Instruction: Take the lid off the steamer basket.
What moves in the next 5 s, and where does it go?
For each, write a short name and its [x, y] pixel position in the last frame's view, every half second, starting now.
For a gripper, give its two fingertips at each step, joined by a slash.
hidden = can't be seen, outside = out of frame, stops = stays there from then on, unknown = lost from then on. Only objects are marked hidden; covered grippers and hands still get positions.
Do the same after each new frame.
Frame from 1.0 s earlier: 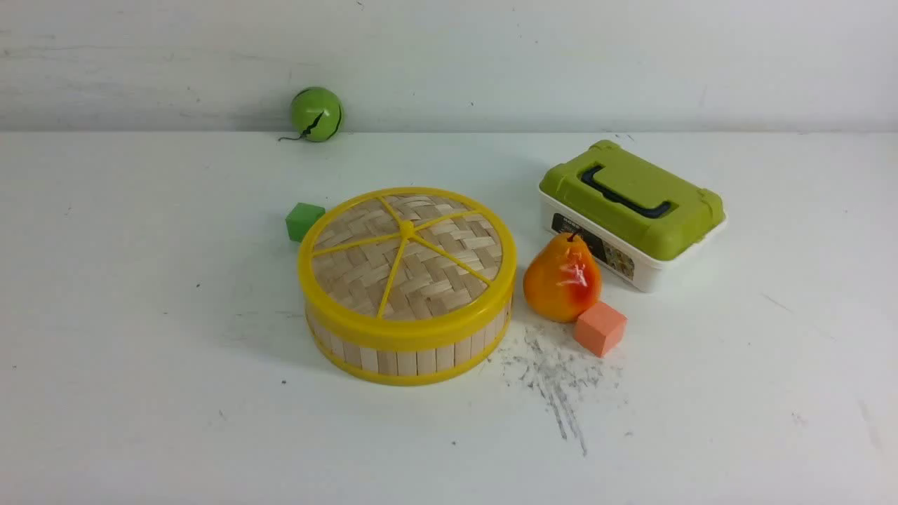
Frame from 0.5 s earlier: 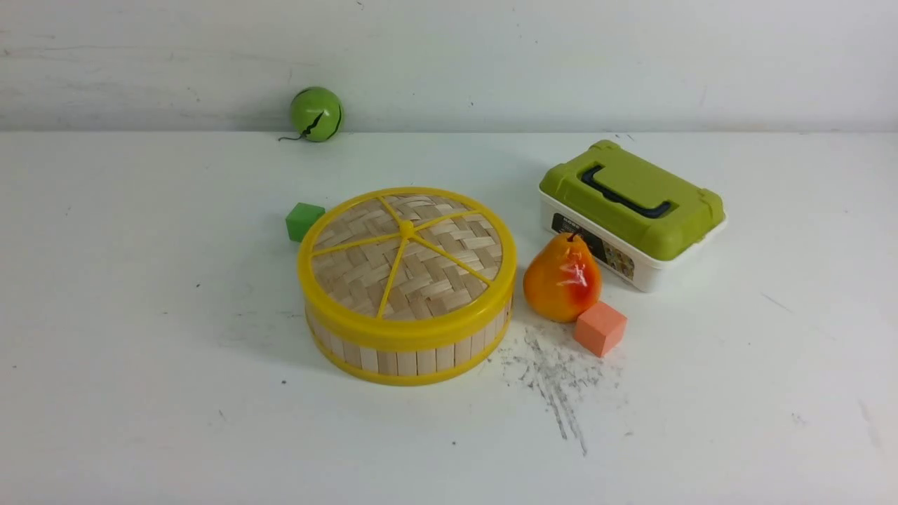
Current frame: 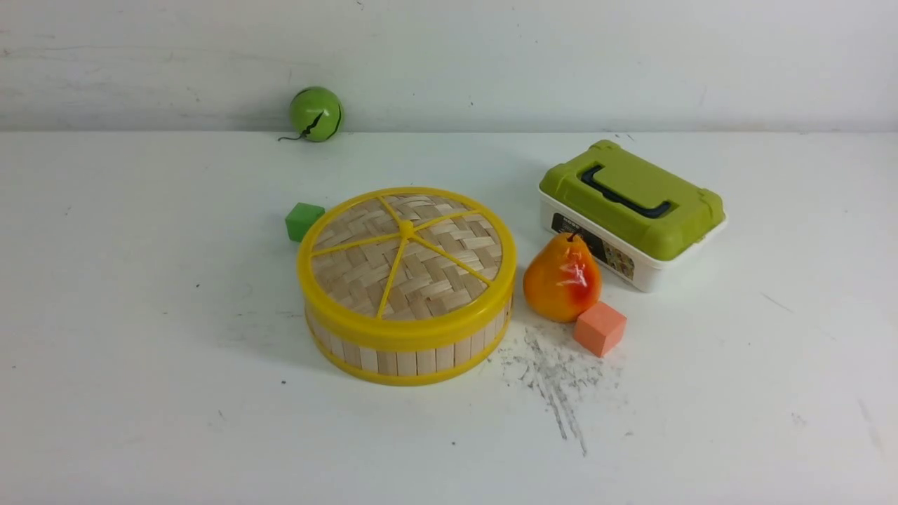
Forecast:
woven steamer lid with yellow rim: [407, 261] [407, 261] [407, 261] [407, 261] [407, 261] [407, 261] [407, 261] [407, 261] [407, 261] [407, 261] [335, 182]
robot's left gripper: outside outside outside outside outside outside [256, 259]/[256, 259] [430, 206]/[430, 206] [388, 196]/[425, 209] [393, 215]/[433, 230] [403, 157]/[415, 161]

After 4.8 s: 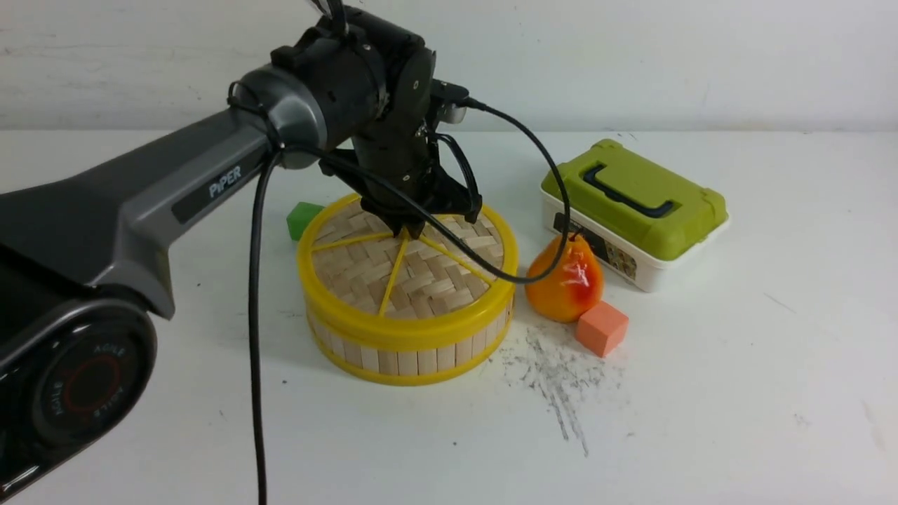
woven steamer lid with yellow rim: [407, 261] [228, 63] [176, 178] [169, 300] [177, 310] stops
robot's left gripper: [404, 222]/[415, 226] outside [115, 184]/[130, 184] [151, 266]/[178, 264] outside outside outside outside outside stops

